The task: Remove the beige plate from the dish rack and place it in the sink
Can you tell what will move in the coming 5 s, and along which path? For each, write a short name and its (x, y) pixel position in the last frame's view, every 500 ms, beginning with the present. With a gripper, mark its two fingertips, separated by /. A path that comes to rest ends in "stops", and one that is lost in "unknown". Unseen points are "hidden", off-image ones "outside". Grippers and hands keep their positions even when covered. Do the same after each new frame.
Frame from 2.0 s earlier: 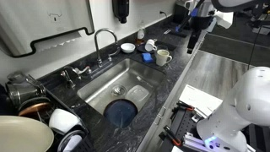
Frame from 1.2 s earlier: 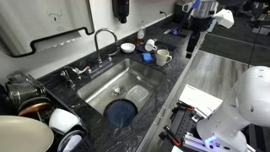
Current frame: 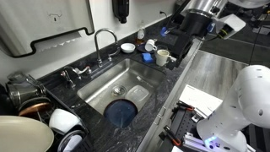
black robot gripper: (169, 68)/(170, 58) (166, 73)/(167, 61) (157, 85)/(154, 69) (141, 94)/(140, 76) (121, 100)/(126, 85) (97, 108)/(110, 94) (67, 123)/(87, 108) (37, 150)/(62, 141) (27, 150)/(58, 150) (25, 150)/(57, 150) outside

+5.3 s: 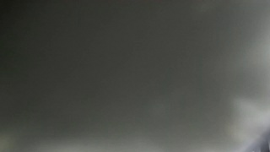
beige plate: hidden hidden hidden hidden hidden hidden (22, 136) (21, 136) (20, 133) (14, 128) (11, 118)

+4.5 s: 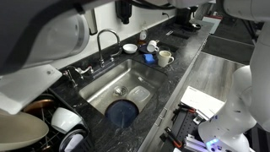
beige plate: (13, 128) (11, 117) (16, 98) (45, 76) (88, 75) (110, 78) (119, 84) (123, 86) (129, 81) (135, 85) (139, 87)
black robot gripper: outside outside outside (17, 71)/(20, 67) (62, 77)/(66, 73) (88, 82)/(92, 78) (98, 89)/(102, 85) (104, 89)/(107, 85) (113, 83)/(116, 80) (120, 87)/(123, 84) (122, 91)/(128, 85)

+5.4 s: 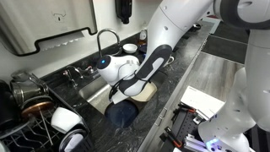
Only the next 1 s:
black robot gripper: (124, 94)/(132, 86) (112, 92)/(123, 83) (105, 91)/(118, 82)

